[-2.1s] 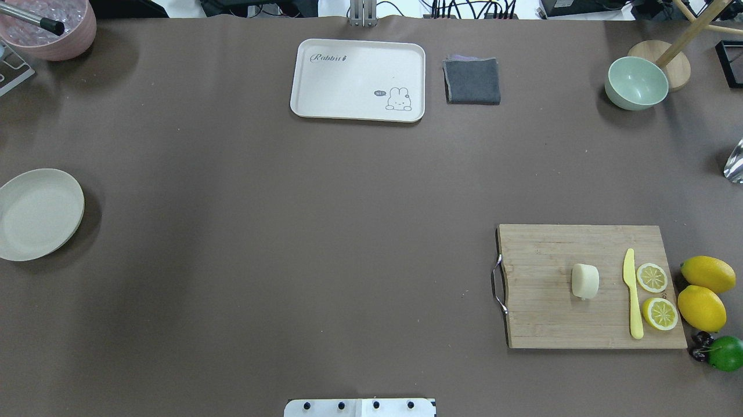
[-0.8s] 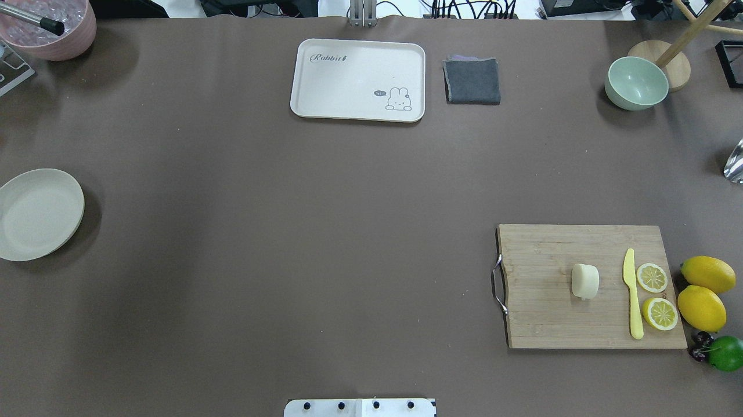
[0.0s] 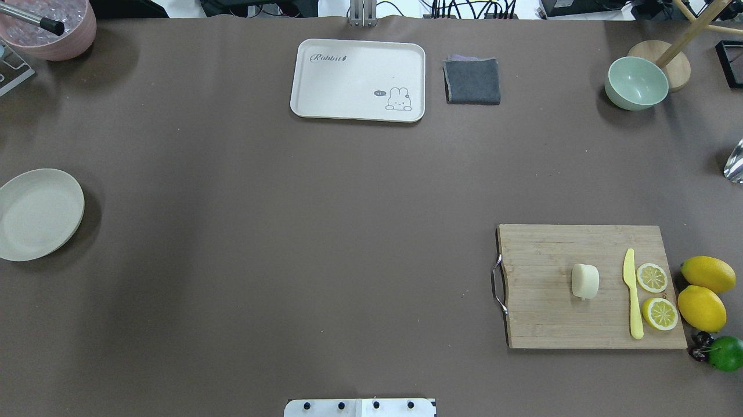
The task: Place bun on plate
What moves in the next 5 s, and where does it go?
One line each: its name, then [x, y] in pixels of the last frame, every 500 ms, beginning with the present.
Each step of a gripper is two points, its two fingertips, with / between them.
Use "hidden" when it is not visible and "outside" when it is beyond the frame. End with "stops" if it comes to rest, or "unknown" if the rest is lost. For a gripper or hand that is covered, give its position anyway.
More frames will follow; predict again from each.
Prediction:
round cream plate: [36, 214] [36, 214] [36, 214] [36, 214] [36, 214] [36, 214] [36, 214] [35, 214] [36, 215] [40, 218] [64, 202]
robot's left gripper: outside outside outside outside outside outside outside outside outside outside [18, 184]/[19, 184]
robot's right gripper: outside outside [714, 177]/outside [644, 196]/[688, 198] [616, 207]/[659, 211] stops

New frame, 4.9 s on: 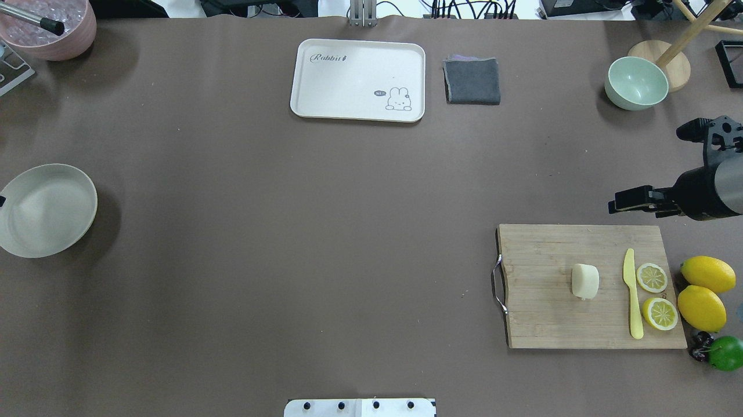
round cream plate: [46, 210] [124, 175] [208, 177] [297, 204] [350, 231] [364, 235] [362, 229] stops
white bun: [585, 280] [585, 280] [585, 280] [585, 280] [585, 280] [585, 280] [585, 280] [585, 280] [585, 280] [583, 280] [570, 278]
robot's left gripper: [9, 190]/[10, 190] [77, 174]/[78, 174] [170, 180]/[171, 179] [269, 220]/[270, 220] [314, 243]/[316, 243] [304, 225]/[318, 223] [225, 160]/[266, 155] [80, 89]/[126, 97] [25, 86]/[73, 96] outside/[26, 102] outside/[23, 104]
robot's right gripper: [611, 208]/[655, 211] [611, 207]/[655, 211] [612, 207]/[656, 210] [611, 208]/[655, 211] [608, 209]/[652, 212] [604, 213]/[648, 216] [582, 233]/[627, 238] [570, 257]/[615, 261] [566, 274]/[610, 277] [570, 278]/[595, 279] [567, 278]/[577, 279]

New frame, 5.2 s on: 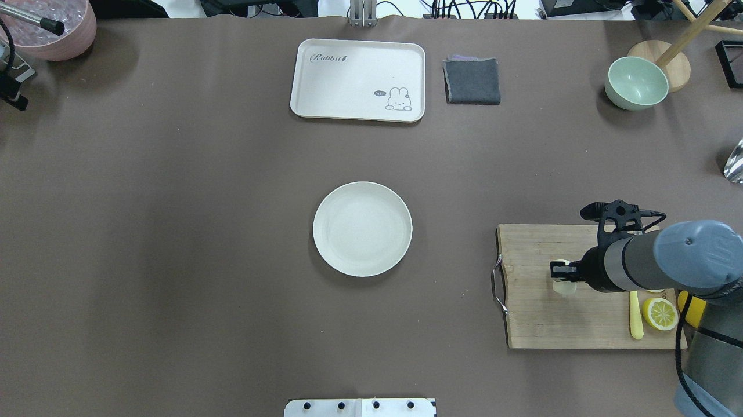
white bun: [564, 277] [493, 257] [431, 246] [382, 247] [360, 239] [348, 231] stops
robot's left gripper: outside/[22, 105] outside/[20, 107] outside/[20, 108] outside/[20, 107] outside/[21, 109] outside/[21, 111] outside/[10, 117] outside outside outside outside
robot's right gripper: [557, 274]/[565, 275] [491, 252]/[496, 253] [425, 239]/[431, 241] [382, 241]/[390, 242] [359, 233]/[368, 236] [341, 225]/[377, 233] [338, 204]/[381, 215] [385, 154]/[429, 164] [497, 111]/[542, 112] [651, 115]/[700, 110] outside

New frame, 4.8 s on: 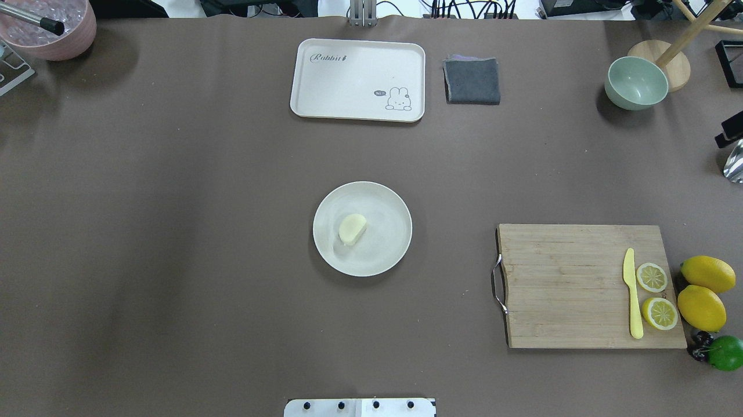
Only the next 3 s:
robot's right gripper: [722, 144]/outside outside outside outside stops

